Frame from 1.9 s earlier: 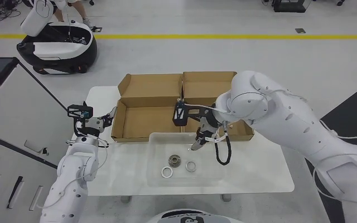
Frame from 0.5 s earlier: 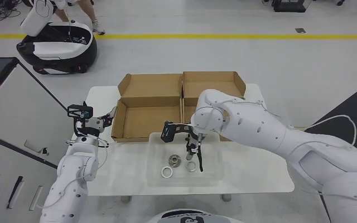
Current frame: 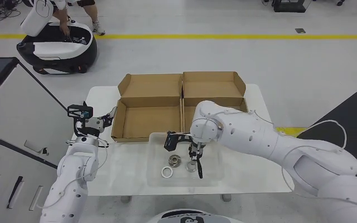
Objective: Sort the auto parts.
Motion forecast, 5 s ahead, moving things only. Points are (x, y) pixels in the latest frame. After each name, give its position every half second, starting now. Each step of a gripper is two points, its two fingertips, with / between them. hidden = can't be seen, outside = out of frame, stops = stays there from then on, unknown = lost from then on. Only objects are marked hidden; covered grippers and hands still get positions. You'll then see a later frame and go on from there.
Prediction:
white ring: (191, 166) (191, 166) (191, 166) (191, 166) (191, 166) (191, 166) (189, 164) (187, 153) (180, 145) (177, 138) (177, 133)
robot's right gripper: (193, 164)/(196, 148) (192, 165)/(195, 151) (190, 165)/(193, 152) (190, 162)/(192, 152) (191, 164)/(193, 154) (191, 164)/(193, 155) (191, 159)/(191, 159) (184, 149)/(184, 149) (177, 142)/(177, 141) (168, 132)/(168, 131) (167, 132)/(167, 132)

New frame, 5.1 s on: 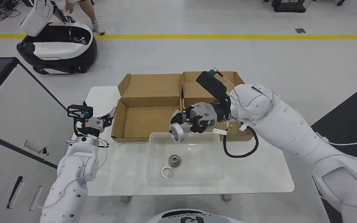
white ring: (176, 132) (204, 107) (228, 87) (238, 79) (217, 83) (216, 73) (226, 63) (215, 70) (235, 63) (219, 64) (180, 69)
robot's right gripper: (167, 128)/(167, 127) (191, 97)/(191, 97) (195, 82)/(195, 82) (230, 65)/(229, 65) (177, 83)/(176, 83) (199, 66)/(198, 66) (187, 66)/(187, 66) (198, 62)/(197, 62) (208, 60)/(207, 60) (195, 62)/(194, 62) (176, 70)/(176, 70)

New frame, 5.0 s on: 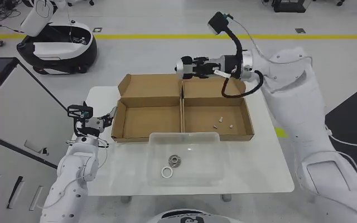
white ring: (180, 69) (167, 76) (169, 87) (165, 97) (164, 100) (164, 110) (164, 119) (164, 123) (166, 125) (169, 125) (170, 125)
robot's right gripper: (176, 70)/(176, 70) (170, 75)/(170, 75) (173, 85)/(173, 85) (169, 95)/(169, 95) (170, 98)/(170, 97) (171, 110)/(171, 110) (169, 118)/(169, 118) (170, 122)/(170, 122) (171, 125)/(171, 125) (166, 125)/(174, 121) (155, 118)/(173, 112)

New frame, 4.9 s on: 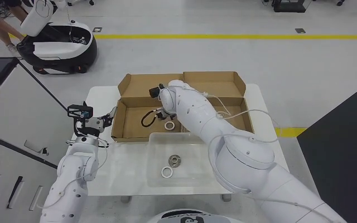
robot's left gripper: (82, 104)/(118, 109) (82, 104)/(118, 109) (82, 104)/(118, 109) (82, 104)/(118, 109) (82, 104)/(118, 109) (82, 104)/(118, 109) (82, 104)/(118, 109) (82, 104)/(118, 109) (82, 104)/(118, 109) (82, 104)/(118, 109) (108, 90)/(138, 114)
robot's right gripper: (160, 120)/(172, 115) (145, 108)/(170, 100) (141, 99)/(164, 92) (141, 92)/(161, 84) (144, 87)/(161, 79) (165, 88)/(176, 82) (190, 94)/(196, 87) (213, 97)/(208, 91) (228, 100)/(218, 95) stops

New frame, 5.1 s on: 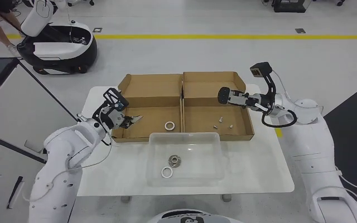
robot's left gripper: (117, 91)/(143, 118) (141, 102)/(157, 134) (154, 113)/(165, 147) (159, 129)/(165, 164) (164, 132)/(167, 164) (167, 137)/(170, 169) (167, 137)/(170, 169) (169, 138)/(168, 172) (171, 141)/(171, 173) (174, 142)/(173, 172) (174, 149)/(173, 169)

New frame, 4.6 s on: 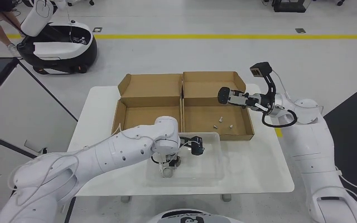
metal flanged hub: (175, 161) (175, 161) (175, 161) (175, 161) (175, 161) (175, 160) (176, 159) (175, 150) (173, 144) (171, 138) (165, 129)
robot's left gripper: (174, 144)/(173, 171) (174, 151)/(173, 167) (175, 153)/(173, 168) (175, 152)/(173, 167) (175, 153)/(174, 168) (174, 157)/(174, 165) (176, 156)/(176, 160) (175, 147)/(174, 151) (175, 134)/(174, 138) (171, 134)/(169, 139) (164, 125)/(164, 130)

